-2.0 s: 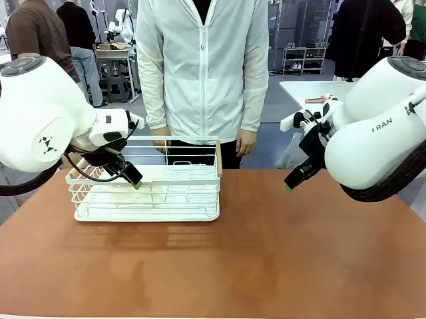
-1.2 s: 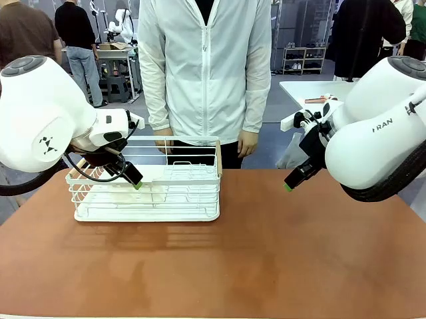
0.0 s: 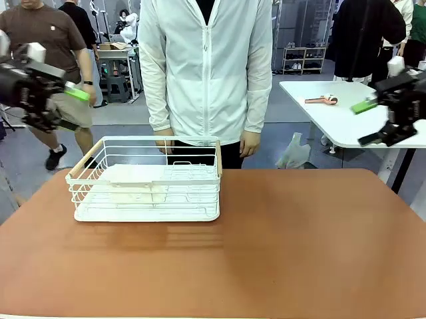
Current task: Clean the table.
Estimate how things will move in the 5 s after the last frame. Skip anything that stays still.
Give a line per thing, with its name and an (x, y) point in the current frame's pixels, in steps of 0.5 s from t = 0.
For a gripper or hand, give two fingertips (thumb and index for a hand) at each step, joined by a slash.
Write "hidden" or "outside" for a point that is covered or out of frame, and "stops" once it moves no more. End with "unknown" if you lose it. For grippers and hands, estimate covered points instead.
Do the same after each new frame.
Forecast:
pink lint roller: (322, 100) (322, 100) (322, 100) (322, 100) (322, 100) (322, 100) (324, 98) (317, 92) (248, 99) (198, 89) (130, 96)
hand on the left: (173, 148)/(171, 154) (172, 148)/(170, 154) (172, 148)/(170, 154) (175, 153)/(172, 159) (193, 155)/(189, 161) (234, 146)/(229, 152) (256, 140)/(251, 145) (250, 133)/(245, 139) (243, 95)/(239, 101) (195, 83)/(194, 92) (120, 92)/(111, 102)
hand on the right: (241, 152)/(242, 158) (240, 152)/(241, 158) (240, 152)/(241, 157) (244, 144)/(246, 149) (262, 128)/(266, 132) (297, 106)/(304, 108) (317, 97)/(321, 99) (314, 90)/(310, 94) (249, 90)/(250, 96) (193, 69)/(196, 80) (238, 139)/(243, 144)
robot's left gripper: (91, 103)/(82, 130) (1, 88)/(6, 125) outside outside stops
robot's right gripper: (355, 141)/(349, 112) outside outside stops

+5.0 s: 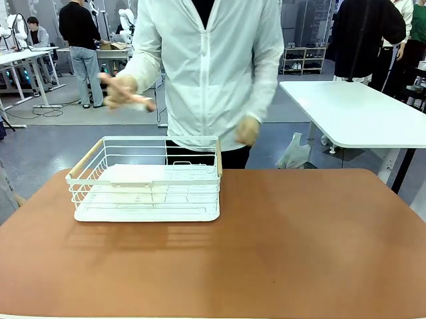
pink lint roller: (130, 96) (101, 115) (89, 119) (84, 121) (81, 121) (78, 122) stops
hand on the left: (120, 92)/(111, 102) (96, 107)/(84, 113) (86, 111)/(74, 115) (81, 113)/(69, 115) (78, 113)/(66, 116) (75, 114)/(63, 117) (75, 116)/(64, 118) (75, 117)/(64, 120) (75, 118)/(63, 120) (72, 115)/(64, 120) (58, 103)/(63, 120)
hand on the right: (238, 139)/(243, 144) (260, 155)/(261, 162) (263, 158)/(264, 165) (261, 158)/(261, 165) (255, 158)/(256, 165) (251, 158)/(252, 165) stops
robot's left gripper: outside outside outside outside (23, 96)/(14, 131) (45, 99)/(32, 132) (57, 102)/(43, 134) (64, 104)/(50, 134) (67, 111)/(60, 128) (66, 119)/(65, 120) (67, 116)/(64, 123)

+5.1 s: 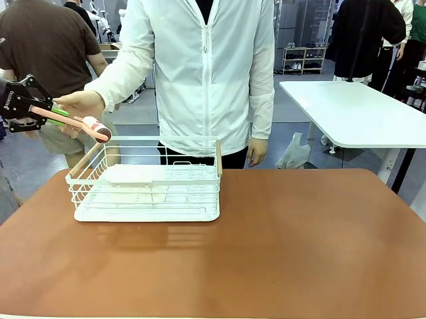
white wire dish rack: (146, 181) (146, 181) (146, 181) (146, 181) (146, 181) (164, 168) (210, 142) (241, 121) (231, 118) (214, 113) (196, 108)
hand on the left: (55, 100)/(63, 120) (110, 138)/(110, 148) (143, 155)/(141, 161) (141, 156)/(139, 163) (108, 154)/(104, 163) (120, 144)/(111, 154) (160, 127)/(147, 140) (185, 114)/(171, 129) (179, 111)/(167, 124) (167, 107)/(157, 120) (155, 104)/(147, 115)
hand on the right: (248, 159)/(250, 166) (244, 161)/(246, 168) (242, 161)/(244, 167) (235, 160)/(238, 169) (218, 160)/(225, 175) (221, 148)/(237, 165) (260, 125)/(273, 141) (288, 108)/(296, 122) (278, 108)/(286, 121) (259, 105)/(266, 117) (239, 103)/(246, 113)

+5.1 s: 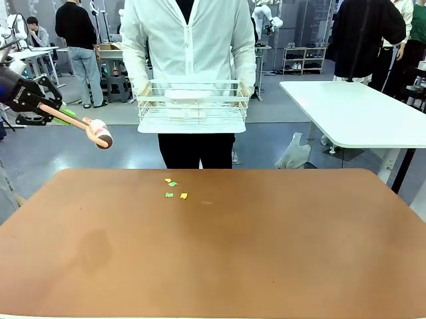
pink lint roller: (83, 128) (93, 135) (106, 144) (116, 156) (119, 158) (122, 164) (127, 173) (131, 177) (133, 181) (140, 184) (166, 184)
white wire dish rack: (193, 107) (201, 106) (210, 106) (207, 108) stops
green paper scrap: (173, 184) (173, 184) (173, 184) (173, 184) (173, 184) (173, 184) (173, 184) (173, 184) (173, 184) (176, 184) (193, 183)
yellow paper scrap: (184, 196) (184, 196) (184, 196) (184, 196) (184, 196) (184, 196) (184, 196) (184, 196) (184, 196) (186, 195) (196, 191)
hand on the left: (152, 103)/(144, 114) (160, 101)/(153, 113) (166, 102)/(160, 112) (164, 103)/(158, 114) stops
hand on the right: (235, 103)/(242, 112) (245, 100)/(250, 111) (252, 98)/(258, 110) stops
robot's left gripper: (74, 117)/(70, 123) (85, 123)/(81, 128) (100, 133)/(95, 137) (110, 145)/(106, 150) (110, 145)/(106, 149) (115, 156)/(111, 159) (121, 162)/(117, 166) (123, 167)/(119, 171) (123, 173)/(120, 177) (129, 173)/(126, 177) (160, 175)/(157, 179)

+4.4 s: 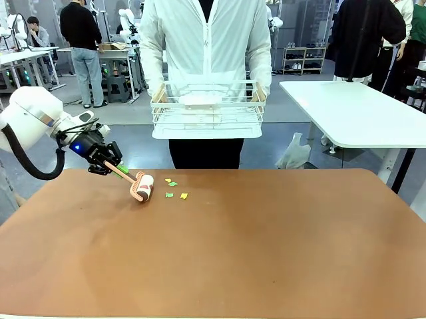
pink lint roller: (135, 183) (161, 184) (187, 185) (197, 183) (186, 174) (145, 152) (108, 140) (108, 146) (115, 152) (116, 163) (117, 167)
green paper scrap: (173, 184) (190, 183) (207, 182) (214, 181) (205, 174) (166, 154) (129, 145) (128, 150) (134, 157) (134, 167) (135, 170)
yellow paper scrap: (184, 196) (194, 192) (205, 187) (210, 185) (200, 176) (158, 155) (120, 145) (119, 150) (126, 157) (125, 168) (127, 171)
robot's left gripper: (127, 173)/(123, 177) (152, 174)/(149, 178) (184, 177)/(181, 180) (191, 176)/(187, 180) (179, 160)/(175, 164) (136, 142)/(132, 146) (94, 128)/(91, 133) (101, 135)/(97, 139) (108, 143)/(104, 146) (108, 155)/(105, 158) (109, 161)/(106, 164)

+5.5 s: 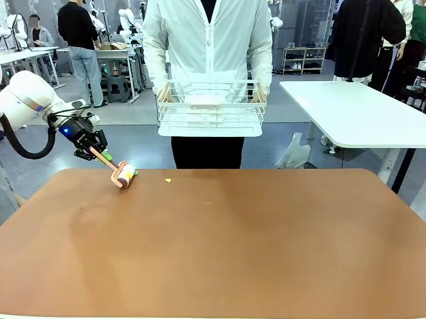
pink lint roller: (118, 171) (122, 171) (153, 173) (171, 174) (176, 169) (172, 157) (161, 148) (123, 134) (92, 124) (80, 122) (80, 122)
white wire dish rack: (211, 108) (210, 108) (212, 110) (211, 109) (211, 108) (210, 108) (207, 108) (204, 108) (202, 109) stops
small yellow paper scrap: (168, 180) (168, 180) (168, 180) hidden (183, 166) (179, 153) (169, 145) (133, 133) (101, 123) (90, 122) (90, 122)
green paper scrap: hidden hidden hidden hidden (187, 174) (183, 161) (173, 154) (134, 144) (101, 136) (90, 134) (90, 134)
hand on the left: (171, 104)/(164, 114) (170, 104)/(164, 114) (171, 104)/(164, 114) (171, 104)/(164, 114) (170, 103)/(163, 113) (169, 103)/(162, 113) (166, 103)/(160, 113) (163, 103)/(156, 113) (160, 103)/(153, 113) stops
robot's left gripper: (110, 161)/(107, 164) (115, 161)/(111, 164) (146, 164)/(142, 167) (167, 166)/(163, 169) (170, 162)/(166, 166) (167, 146)/(163, 149) (157, 138)/(153, 142) (120, 122)/(115, 124) (78, 109)/(71, 110) stops

